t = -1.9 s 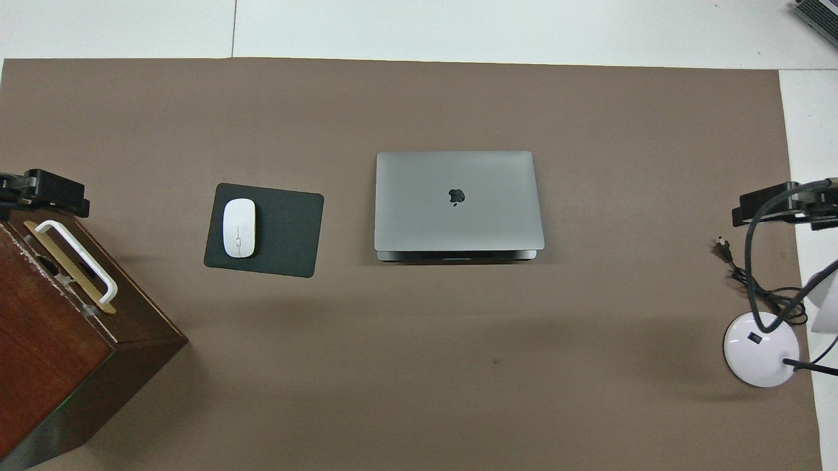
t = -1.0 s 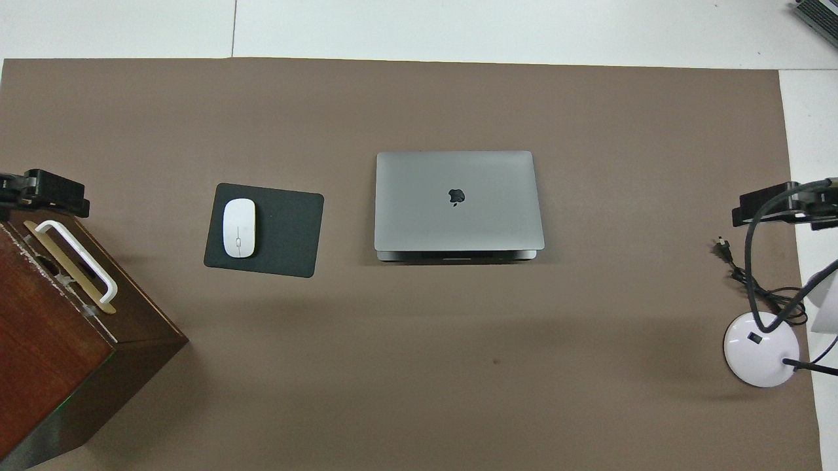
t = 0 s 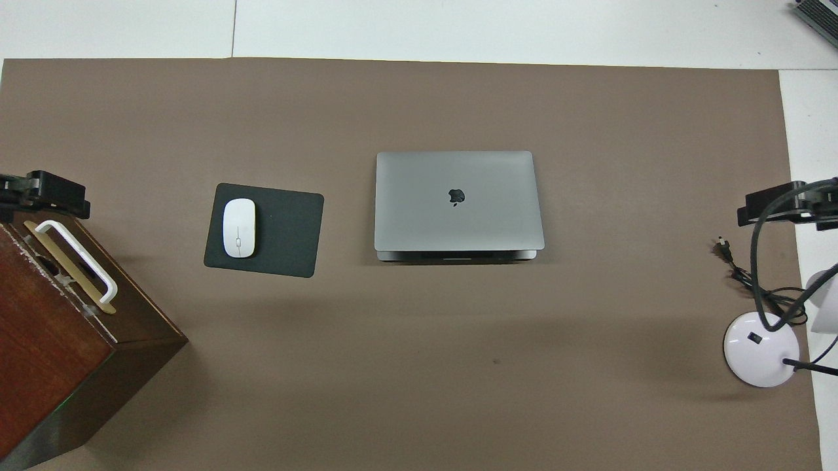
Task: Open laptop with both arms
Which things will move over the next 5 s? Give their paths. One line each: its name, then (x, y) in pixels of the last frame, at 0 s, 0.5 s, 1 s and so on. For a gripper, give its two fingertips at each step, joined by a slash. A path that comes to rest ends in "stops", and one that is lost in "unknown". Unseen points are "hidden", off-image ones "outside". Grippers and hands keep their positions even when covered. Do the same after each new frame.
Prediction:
robot's left gripper: (81, 209)/(7, 213) (70, 216)/(44, 218) (62, 226)/(61, 226) (93, 250)/(92, 250) (134, 260)/(134, 261) (166, 256)/(166, 257) (180, 258)/(180, 258) (208, 248)/(208, 248) (243, 260)/(243, 260) (285, 271)/(286, 271) (314, 281)/(314, 281)
robot's right gripper: (819, 221)/(745, 217) (820, 221)/(745, 217) (820, 221)/(745, 217) (819, 222)/(745, 218) (818, 226)/(744, 222) (802, 226)/(728, 226) (773, 240)/(701, 245) (726, 249)/(655, 261) (677, 262)/(611, 285) (638, 267)/(578, 297) (613, 256)/(561, 298)

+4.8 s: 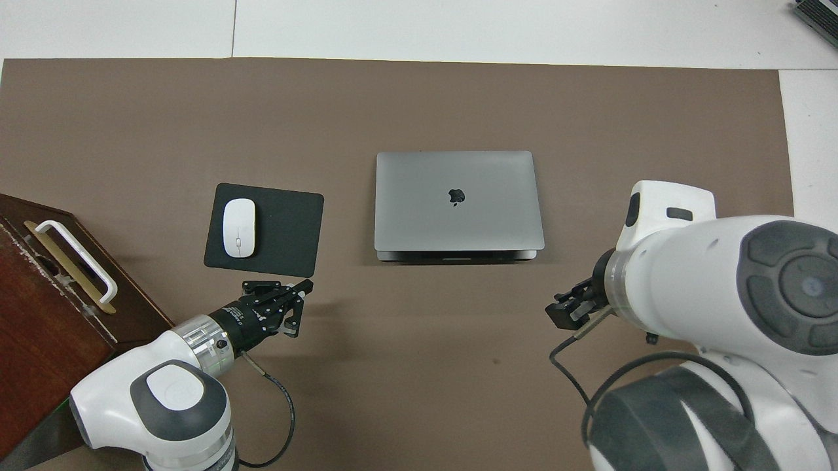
robot's left gripper: (309, 281)/(309, 281) (342, 282)/(342, 282) (357, 268)/(357, 269) (371, 260)/(371, 260) (379, 253)/(379, 253) (382, 247)/(382, 247) (383, 242)/(384, 242) (388, 242)/(389, 242) stops
robot's right gripper: (619, 261)/(564, 299) (592, 252)/(548, 300) (579, 241)/(543, 292) (555, 236)/(527, 289) (554, 235)/(527, 288) (553, 235)/(526, 288) (539, 231)/(516, 284) (515, 227)/(498, 278) (502, 225)/(490, 276) (492, 222)/(483, 271) (479, 228)/(472, 275)

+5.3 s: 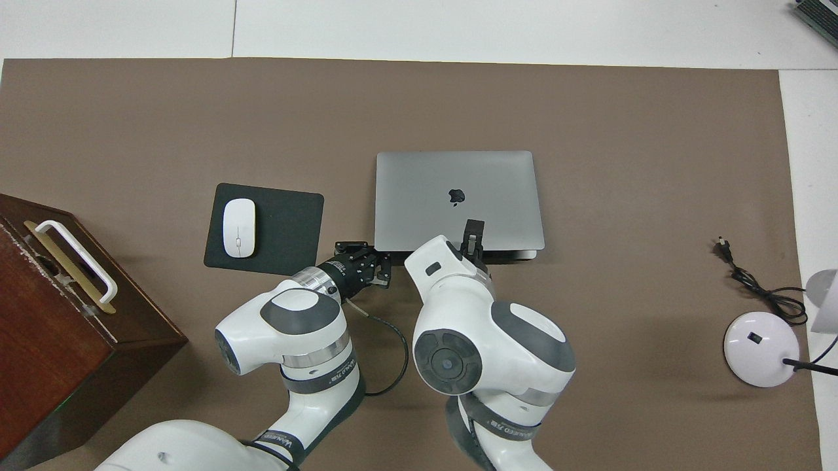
robot's right gripper: (470, 233)/(464, 279) (463, 229)/(459, 273) (463, 208)/(456, 253) (462, 206)/(456, 251) (463, 200)/(456, 245) (466, 189)/(457, 234) (473, 173)/(462, 219) (477, 176)/(465, 222) (476, 170)/(464, 217) (476, 162)/(464, 210) (476, 156)/(464, 204)

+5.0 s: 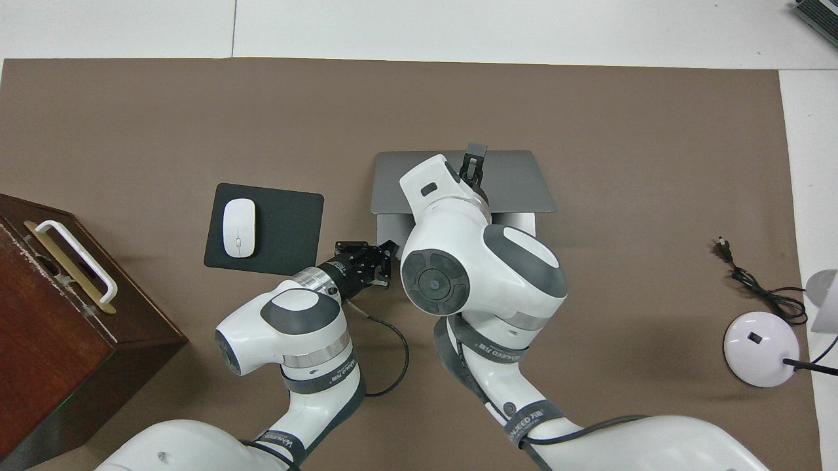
robot's right gripper: (476, 156)/(464, 205) (475, 147)/(465, 197) (477, 139)/(466, 190) (475, 131)/(467, 184) (475, 127)/(467, 179) (474, 116)/(468, 171) (477, 114)/(472, 168) (478, 109)/(474, 164) (479, 100)/(476, 156) (480, 89)/(478, 145) (480, 83)/(478, 140)

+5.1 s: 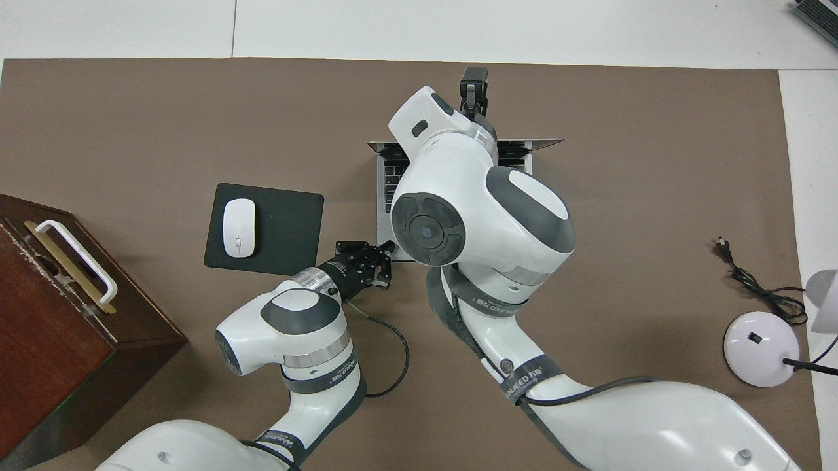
silver laptop: (460, 199) (460, 194) (460, 188) stops
robot's left gripper: (392, 242)/(392, 242) (392, 242)/(392, 242) (392, 242)/(392, 242) (392, 242)/(392, 242) (392, 242)/(392, 242) (392, 242)/(392, 242) (392, 242)/(392, 242) (392, 242)/(392, 242) (391, 242)/(392, 242) (380, 240)/(380, 240) (365, 227)/(366, 227)
robot's right gripper: (480, 82)/(478, 139) (481, 72)/(481, 129) (485, 59)/(485, 117) (484, 53)/(485, 110) (483, 48)/(485, 106) (483, 48)/(485, 106) (491, 61)/(486, 120) (498, 78)/(486, 137) (496, 102)/(476, 159) (527, 113)/(496, 170) (589, 124)/(537, 173)

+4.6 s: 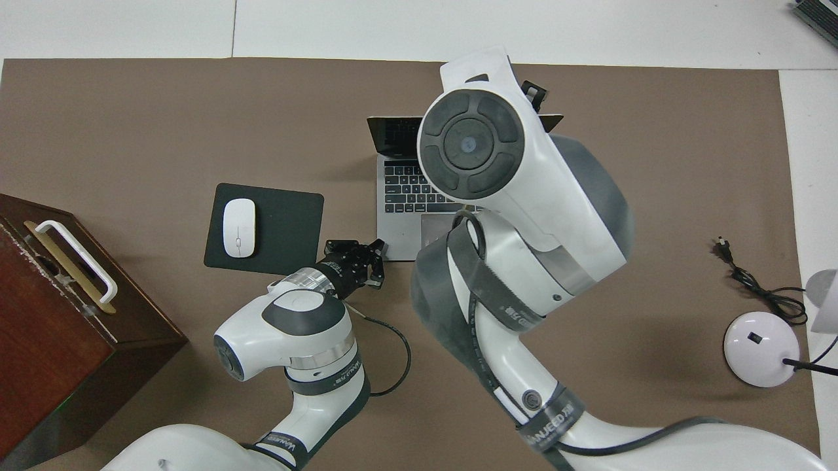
robot's left gripper: (376, 238)/(376, 238) (361, 222)/(362, 222) (323, 177)/(323, 177) (286, 129)/(286, 129) (229, 97)/(230, 97) (182, 93)/(182, 94) (106, 110)/(106, 111) (60, 164)/(59, 164) (20, 225)/(19, 225) (11, 252)/outside (42, 227)/outside
robot's right gripper: (539, 117)/(502, 173) (605, 128)/(549, 174) (652, 143)/(582, 174) (721, 148)/(646, 167) (779, 160)/(701, 168) (806, 169)/(729, 171) (809, 202)/(732, 202) (817, 230)/(738, 230) (803, 238)/(732, 233) (810, 231)/(738, 227) (813, 231)/(741, 228)

